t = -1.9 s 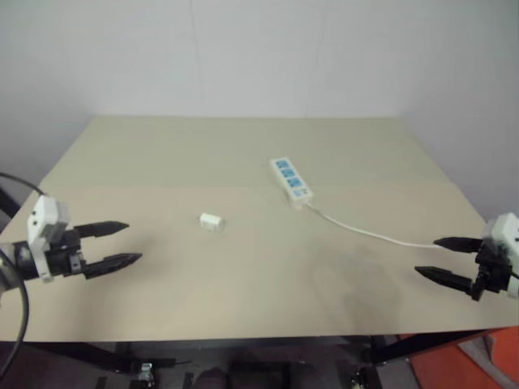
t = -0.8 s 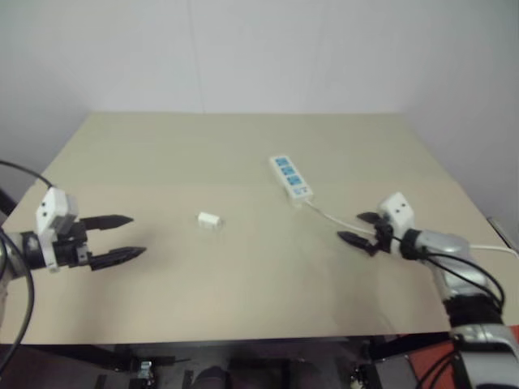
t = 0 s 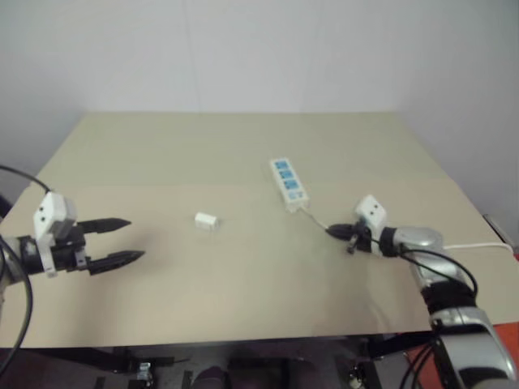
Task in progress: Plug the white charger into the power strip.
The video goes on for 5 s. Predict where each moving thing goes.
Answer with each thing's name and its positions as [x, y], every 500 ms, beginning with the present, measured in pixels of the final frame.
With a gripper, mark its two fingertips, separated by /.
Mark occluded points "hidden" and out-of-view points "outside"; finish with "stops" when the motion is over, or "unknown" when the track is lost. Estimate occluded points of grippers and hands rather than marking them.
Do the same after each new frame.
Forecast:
white charger: [208, 220] [208, 220] [208, 220] [208, 220] [205, 220] [204, 220] [204, 220] [204, 220] [204, 220] [204, 220] [239, 175]
white power strip with blue sockets: [289, 184] [297, 213] [297, 211] [295, 210] [291, 210] [289, 209] [289, 208] [288, 207] [288, 207] [289, 207] [277, 211]
left gripper: [132, 222]/[145, 252] [138, 214]/[151, 244] [138, 215]/[151, 245] [140, 215]/[152, 245] [146, 212]/[158, 241] [166, 204]/[177, 233] [182, 207]/[189, 231] [197, 210]/[202, 229] [199, 212]/[201, 229] [203, 215]/[203, 227] [242, 169]/[244, 183]
right gripper: [328, 228]/[325, 231] [345, 259]/[342, 267] [333, 237]/[313, 246] [318, 225]/[292, 233] [312, 224]/[287, 231] [310, 224]/[286, 230] [310, 223]/[285, 229] [309, 221]/[285, 228] [309, 221]/[285, 228] [310, 221]/[285, 228] [305, 218]/[285, 234]

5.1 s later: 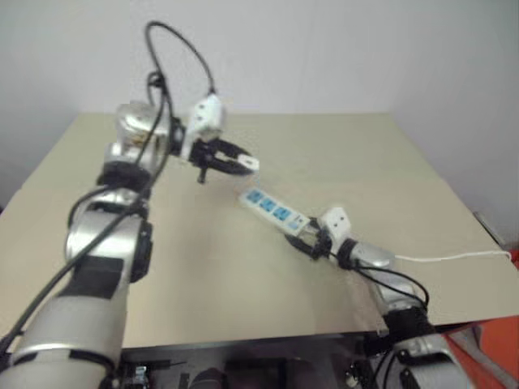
white charger: [248, 164] [225, 210] [235, 230] [236, 240] [238, 245] [241, 248] [243, 252] [240, 254] [241, 257] stops
white power strip with blue sockets: [274, 211] [227, 258] [228, 262] stops
left gripper: [252, 157]/[254, 172] [225, 195]/[231, 207] [237, 216]/[242, 229] [239, 226]/[243, 239] [242, 231]/[245, 244] [245, 236]/[248, 249] [248, 241]/[251, 253] [243, 242]/[247, 256] [245, 246]/[247, 259] [238, 244]/[238, 272] [208, 237]/[205, 269]
right gripper: [303, 217]/[285, 236] [262, 241]/[259, 272] [263, 246]/[259, 277] [264, 246]/[259, 277] [264, 246]/[259, 277] [264, 246]/[259, 277] [264, 246]/[259, 276] [263, 247]/[258, 278] [264, 249]/[259, 279] [264, 250]/[259, 280] [272, 249]/[268, 281]

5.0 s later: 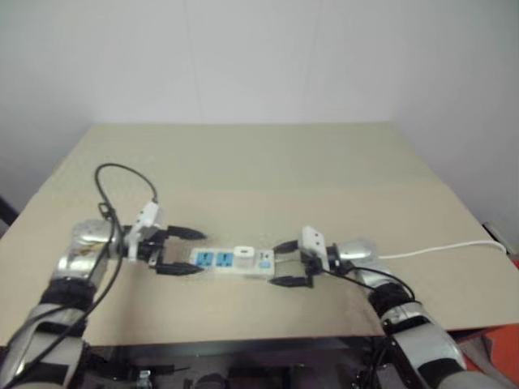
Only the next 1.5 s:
left gripper: [208, 237]/[205, 269] [152, 258]/[153, 292] [153, 256]/[156, 290] [155, 254]/[158, 287]
right gripper: [272, 249]/[268, 281] [352, 251]/[351, 286] [373, 256]/[369, 293] [376, 258]/[371, 294]

